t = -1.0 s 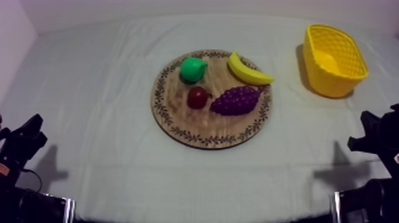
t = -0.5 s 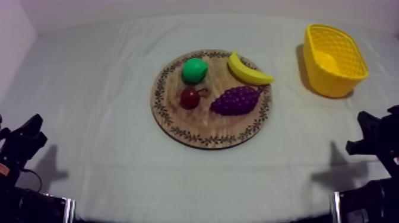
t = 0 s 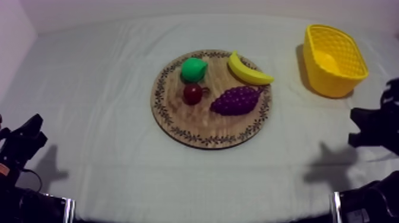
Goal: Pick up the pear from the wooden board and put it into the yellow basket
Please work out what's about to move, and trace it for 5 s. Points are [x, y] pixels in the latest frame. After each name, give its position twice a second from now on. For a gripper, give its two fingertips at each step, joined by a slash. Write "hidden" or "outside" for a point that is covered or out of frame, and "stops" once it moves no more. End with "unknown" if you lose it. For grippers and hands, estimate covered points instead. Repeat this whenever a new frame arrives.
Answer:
green toy pear: [194, 70] [194, 70] [194, 70] [194, 70] [195, 70] [195, 70] [194, 71] [193, 72] [193, 73] [191, 74] [214, 33]
robot's right gripper: [352, 112]/[353, 112] [351, 56]/[351, 56] [301, 17]/[301, 17] [225, 11]/[226, 11] [190, 33]/[214, 29] [184, 56]/[220, 49] [177, 68]/[214, 61] [175, 69]/[210, 64] [181, 72]/[207, 67] [181, 69]/[206, 64] [203, 33]/[230, 30]

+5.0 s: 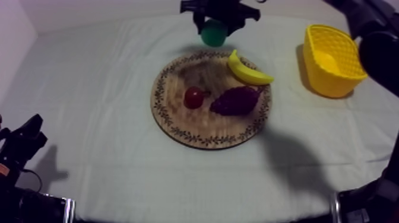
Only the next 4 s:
green toy pear: [214, 33] [291, 9] [334, 26] [329, 60] [324, 64] stops
robot's right gripper: [203, 33]/[230, 30] [277, 9]/[303, 11] [320, 23]/[343, 29] [312, 53]/[341, 57] [312, 28]/[342, 34] [328, 8]/[346, 14] [362, 59]/[363, 59] [352, 115]/[352, 115] unknown

